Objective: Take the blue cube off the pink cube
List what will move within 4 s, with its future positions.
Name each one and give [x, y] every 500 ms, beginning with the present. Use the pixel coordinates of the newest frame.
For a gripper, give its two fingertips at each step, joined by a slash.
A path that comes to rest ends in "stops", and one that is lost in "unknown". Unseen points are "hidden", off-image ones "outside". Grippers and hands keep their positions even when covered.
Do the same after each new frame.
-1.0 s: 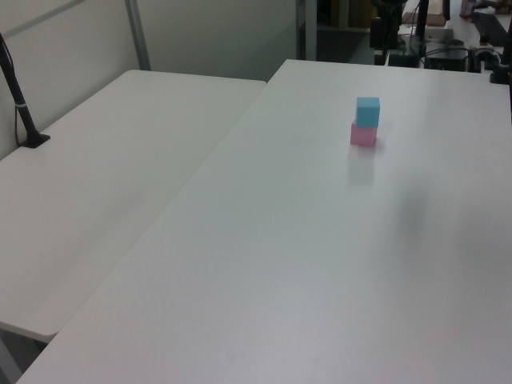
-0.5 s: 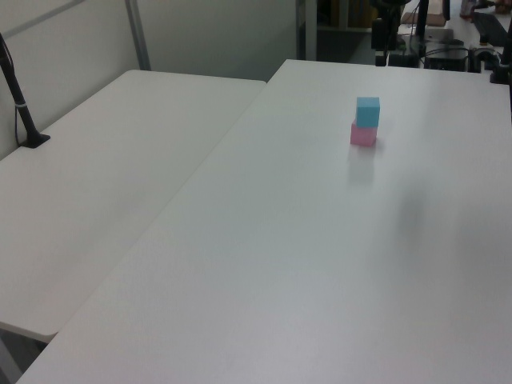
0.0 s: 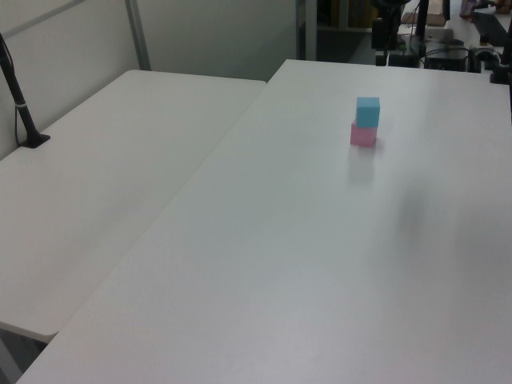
blue cube: [367, 112] [367, 112] [367, 112] [366, 112] [367, 112] [364, 111] [339, 151] [334, 181] [334, 180]
black robot gripper: [381, 65]/[377, 48] [373, 76]/[371, 61] [369, 99]/[368, 88] [370, 108]/[368, 102] [370, 119]/[369, 106] [367, 119]/[366, 106] [342, 160]/[341, 145] [337, 189]/[335, 175] [335, 178]/[330, 167]

